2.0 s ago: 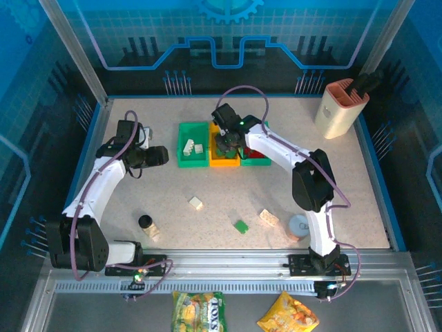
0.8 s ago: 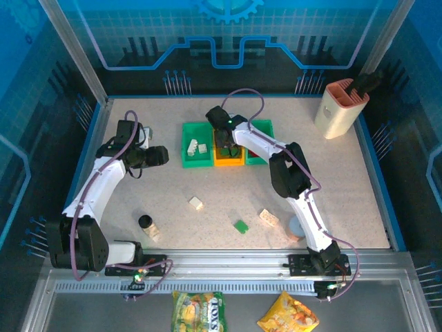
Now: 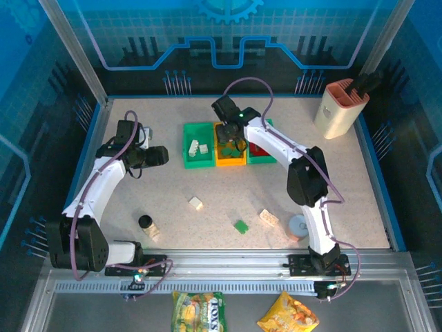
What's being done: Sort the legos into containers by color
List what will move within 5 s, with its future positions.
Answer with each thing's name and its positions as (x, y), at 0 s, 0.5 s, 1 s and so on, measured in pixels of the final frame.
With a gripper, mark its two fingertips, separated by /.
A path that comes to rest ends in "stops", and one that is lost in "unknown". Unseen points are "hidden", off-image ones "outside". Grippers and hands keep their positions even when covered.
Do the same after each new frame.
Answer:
long white lego brick: (269, 218) (269, 218) (269, 218) (269, 218) (269, 218) (269, 218) (253, 204) (238, 190) (216, 173) (198, 155) hidden
robot's right gripper: (223, 136)/(235, 134) (234, 161)/(245, 157) (254, 194)/(265, 188) (261, 212)/(271, 204) (260, 221)/(269, 212) (263, 219)/(269, 213) (258, 211)/(263, 206) (233, 188)/(239, 184) (211, 169)/(217, 167) (194, 152)/(198, 147) (192, 151)/(194, 145)

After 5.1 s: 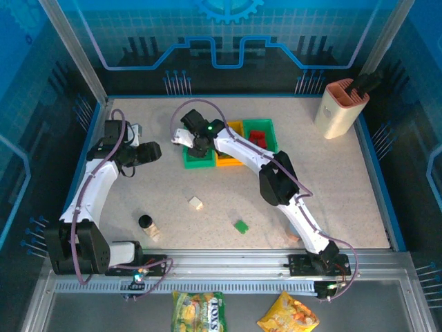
robot's right gripper: (194, 153)/(196, 146) (197, 155)/(200, 144) (200, 163)/(204, 153) (222, 194)/(222, 183) (241, 223)/(236, 210) (249, 230)/(241, 216) (247, 231)/(238, 217) (247, 233)/(239, 222) (246, 233)/(240, 223) (240, 230)/(237, 220) (227, 206)/(231, 198)

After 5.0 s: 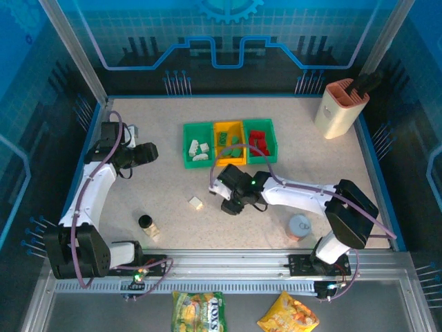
robot's left gripper: (137, 157)/(154, 153) (137, 157)/(153, 153) (137, 157)/(153, 153) (137, 157)/(153, 153) (137, 157)/(153, 153) (137, 157)/(153, 153) (137, 157)/(154, 153) (149, 161)/(165, 158) (177, 174)/(193, 175) (186, 185)/(202, 189) (190, 195)/(204, 201)
robot's right gripper: (227, 207)/(231, 198) (219, 183)/(226, 179) (224, 158)/(233, 156) (226, 144)/(236, 143) (223, 138)/(233, 137) (224, 134)/(235, 131) (225, 132)/(237, 130) (231, 133)/(244, 130) (248, 140)/(260, 138) (258, 143)/(271, 141) (261, 144)/(274, 143)

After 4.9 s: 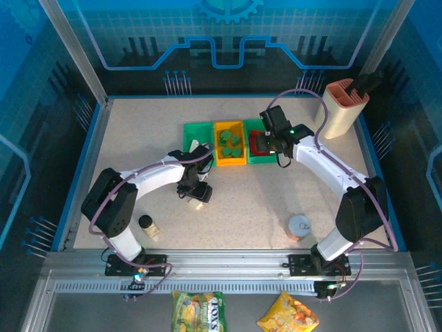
square white lego brick: (196, 203) (196, 203) (196, 203) (196, 203) (196, 203) hidden hidden hidden (204, 140) stops
robot's left gripper: (190, 194)/(204, 199) (192, 201)/(205, 206) (193, 204)/(204, 209) (193, 205)/(204, 209) (193, 204)/(203, 208) (199, 178)/(209, 181) (196, 147)/(206, 149) (196, 136)/(205, 137) (195, 135)/(207, 135) (191, 131)/(205, 131) (158, 145)/(182, 143)
robot's right gripper: (261, 144)/(274, 143) (261, 144)/(273, 143) (262, 146)/(274, 145) (262, 146)/(274, 145) (262, 146)/(274, 145) (267, 149)/(279, 148) (281, 152)/(293, 151) (291, 155)/(304, 155) (295, 156)/(309, 156) (297, 159)/(321, 159) (299, 158)/(323, 160)

